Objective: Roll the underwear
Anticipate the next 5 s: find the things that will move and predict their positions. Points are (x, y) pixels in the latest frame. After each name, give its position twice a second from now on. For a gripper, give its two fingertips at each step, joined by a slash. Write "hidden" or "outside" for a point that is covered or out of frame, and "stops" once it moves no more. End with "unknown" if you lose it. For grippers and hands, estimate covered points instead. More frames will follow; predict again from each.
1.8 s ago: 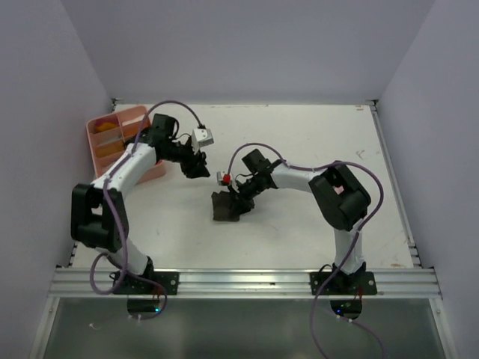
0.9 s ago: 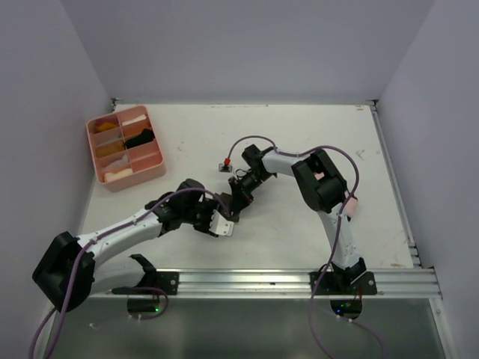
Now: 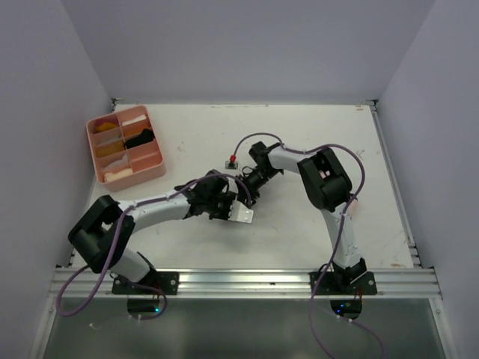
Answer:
dark olive underwear: (227, 207) (236, 211) (239, 216) (237, 221) (231, 220) (225, 218) (218, 216) (216, 216) hidden hidden hidden
robot's left gripper: (231, 213)/(231, 214) (236, 216)/(236, 216) (238, 216)/(238, 217) (237, 222)/(237, 222) (236, 222)/(236, 222) (231, 221)/(231, 221) (187, 155)/(194, 167) (205, 202)/(202, 222) (219, 212)/(214, 230) (219, 210)/(216, 226) (222, 214)/(220, 224)
robot's right gripper: (237, 213)/(237, 209) (262, 181)/(265, 173) (259, 210)/(260, 195) (242, 226)/(240, 207) (245, 235)/(242, 216) (238, 226)/(237, 223) (225, 221)/(225, 217) (223, 220)/(223, 218) (223, 221)/(224, 220) stops

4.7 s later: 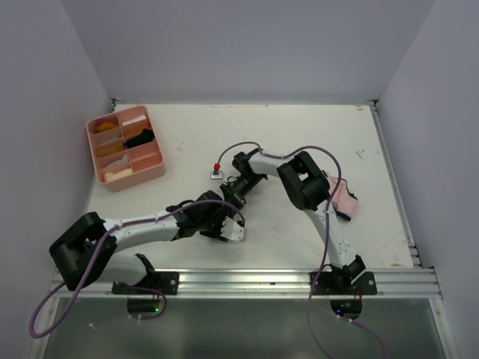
dark olive underwear: hidden hidden (204, 214) (149, 145) (141, 137) (139, 136) (137, 135) (141, 150) stops
robot's left gripper: (221, 211)/(218, 227) (223, 214)/(221, 224) (206, 202)/(206, 212) (149, 126)/(153, 136) (119, 105)/(125, 115) (119, 90)/(126, 100) (127, 116)/(131, 125) (138, 137)/(140, 146) (141, 139)/(143, 148) (138, 131)/(142, 140) (146, 138)/(149, 147)
robot's right gripper: (224, 222)/(225, 222) (228, 219)/(229, 220) (246, 182)/(254, 177) (247, 182)/(255, 174) (257, 176)/(267, 163) (265, 187)/(276, 172) (271, 184)/(283, 168) (270, 180)/(283, 164) (272, 182)/(285, 166) stops

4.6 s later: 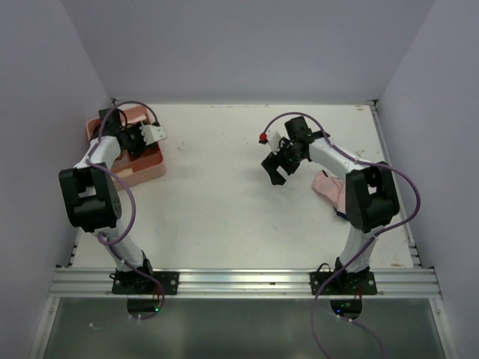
robot's left gripper: (142, 135)/(145, 144) (146, 138)/(148, 147) (145, 147)/(147, 156) (147, 144)/(148, 152) (147, 146)/(148, 154) (148, 146)/(149, 154) (148, 146)/(149, 154) (147, 145)/(149, 157) (146, 142)/(149, 157) (144, 133)/(148, 150) (137, 138)/(140, 149)

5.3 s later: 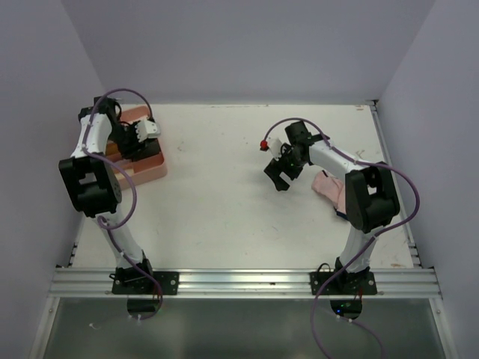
pink underwear with dark trim: (335, 194) (335, 194) (335, 194) (335, 194) (335, 194) (326, 194) (294, 203) (263, 230) (265, 232) (265, 232) (263, 228)
robot's left gripper: (138, 146)/(141, 157) (140, 153)/(142, 159) (136, 137)/(143, 153) (134, 89)/(156, 108) (188, 139)/(203, 157) (195, 152)/(208, 171) (199, 147)/(212, 166) (197, 167)/(205, 185) (233, 182)/(242, 198) (248, 189)/(254, 201) (249, 197)/(249, 197)
robot's right gripper: (278, 189)/(289, 172) (278, 190)/(290, 173) (278, 186)/(290, 169) (289, 169)/(306, 153) (341, 175)/(358, 170) (327, 188)/(328, 188) (287, 178)/(287, 178) (292, 222)/(293, 212) (294, 216)/(299, 213) (291, 229)/(296, 226) (290, 218)/(292, 217)

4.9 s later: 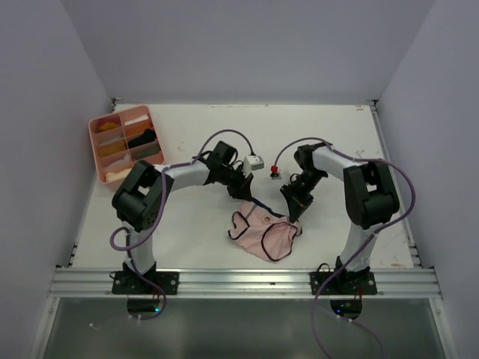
pink underwear with dark trim: (265, 230) (252, 214) (240, 205) (231, 209) (230, 210) (230, 210) (230, 210) (240, 195) (249, 202) (252, 220) (254, 222)
robot's left gripper: (251, 199)/(251, 199) (237, 186)/(237, 186) (223, 177)/(223, 177) (210, 237)/(210, 237) (210, 239)/(210, 239) (210, 238)/(210, 238) (210, 237)/(210, 237) (210, 228)/(210, 228) (209, 203)/(209, 203) (212, 232)/(209, 242) (228, 236)/(222, 247)
robot's right gripper: (292, 221)/(292, 221) (287, 200)/(292, 197) (283, 195)/(287, 194) (275, 197)/(279, 196) (259, 188)/(266, 186) (251, 192)/(260, 190) (251, 194)/(257, 192) (259, 185)/(260, 185) (275, 181)/(275, 181) (281, 223)/(281, 223) (282, 225)/(282, 225)

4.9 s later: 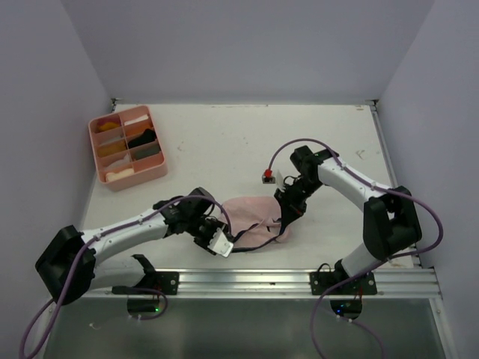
pink underwear with dark trim: (254, 222) (254, 222) (254, 222) (254, 222) (255, 220) (252, 204) (250, 208) (247, 208) (241, 201) (239, 197) (239, 197)
robot's left gripper: (226, 236)/(220, 247) (234, 233)/(228, 242) (232, 240)/(226, 248) (230, 247)/(229, 248) (228, 228)/(228, 228) (205, 184)/(205, 184) (205, 197)/(205, 197) (206, 197)/(206, 197) (217, 172)/(217, 172) (215, 153)/(221, 163) (234, 208)/(235, 217)
robot's right gripper: (282, 225)/(282, 225) (283, 224)/(283, 224) (283, 225)/(283, 225) (283, 225)/(283, 225) (286, 225)/(286, 225) (292, 201)/(292, 201) (291, 198)/(292, 198) (292, 208)/(293, 206) (276, 173)/(281, 172) (280, 180)/(282, 179) (279, 198)/(280, 198)

